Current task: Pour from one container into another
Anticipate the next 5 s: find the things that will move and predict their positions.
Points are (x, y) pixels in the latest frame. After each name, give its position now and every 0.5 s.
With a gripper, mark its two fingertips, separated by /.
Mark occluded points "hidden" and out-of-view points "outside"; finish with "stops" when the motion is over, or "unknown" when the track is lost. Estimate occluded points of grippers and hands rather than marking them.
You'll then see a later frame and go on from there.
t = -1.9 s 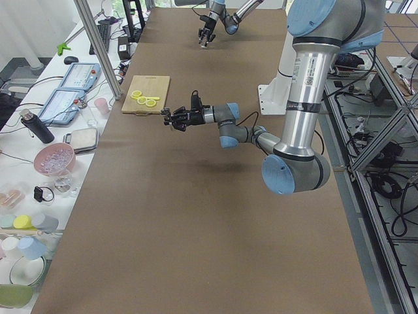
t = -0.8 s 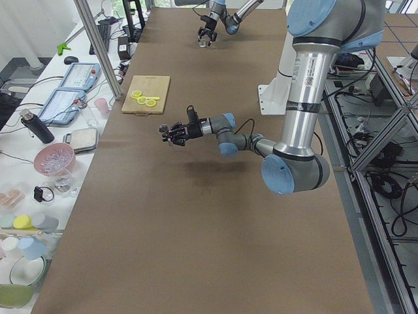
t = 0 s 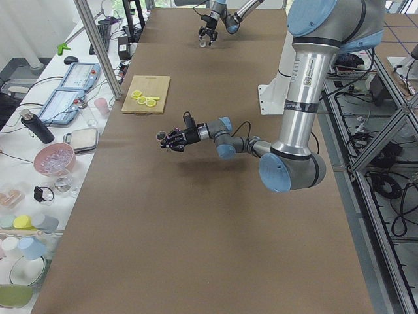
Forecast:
steel jigger: (164, 141) (161, 146) (157, 150) (157, 151) (157, 151) (157, 152) (158, 154) stops
robot's left gripper: (161, 147)/(161, 144) (158, 152)/(157, 148) (155, 155)/(154, 152) (154, 157)/(153, 154) (154, 158)/(153, 154) (154, 157)/(153, 154) (155, 159)/(153, 152) (155, 159)/(153, 151) (155, 159)/(153, 150) stops
robot's right gripper: (210, 47)/(201, 43) (211, 42)/(202, 38) (212, 33)/(205, 30) (218, 29)/(213, 26) (222, 26)/(220, 22) (221, 16)/(222, 10) (221, 11)/(223, 5) (219, 9)/(221, 4) (218, 9)/(220, 4) (216, 8)/(217, 2) (215, 7)/(216, 2)

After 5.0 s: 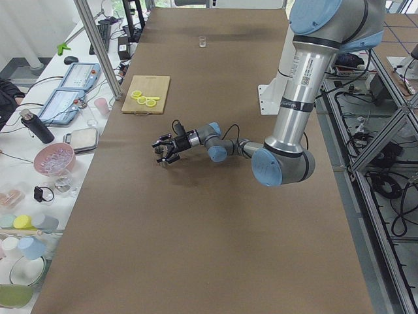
robot's left gripper: (157, 161)/(153, 147) (157, 158)/(153, 144) (158, 156)/(154, 143) (154, 147)/(151, 134) (153, 137)/(153, 127) (156, 130)/(159, 122) (160, 126)/(168, 120) (156, 125)/(169, 120) (155, 131)/(170, 125) (154, 139)/(168, 129) (152, 148)/(164, 136)

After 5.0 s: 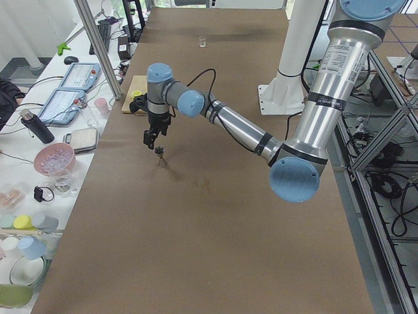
robot's left gripper: (152, 148)/(164, 135) (159, 165)/(168, 149) (167, 179)/(174, 161) (177, 200)/(181, 179) (193, 226)/(196, 203) (196, 232)/(200, 208) (194, 229)/(198, 206) (194, 230)/(199, 207) (197, 234)/(201, 211) stops

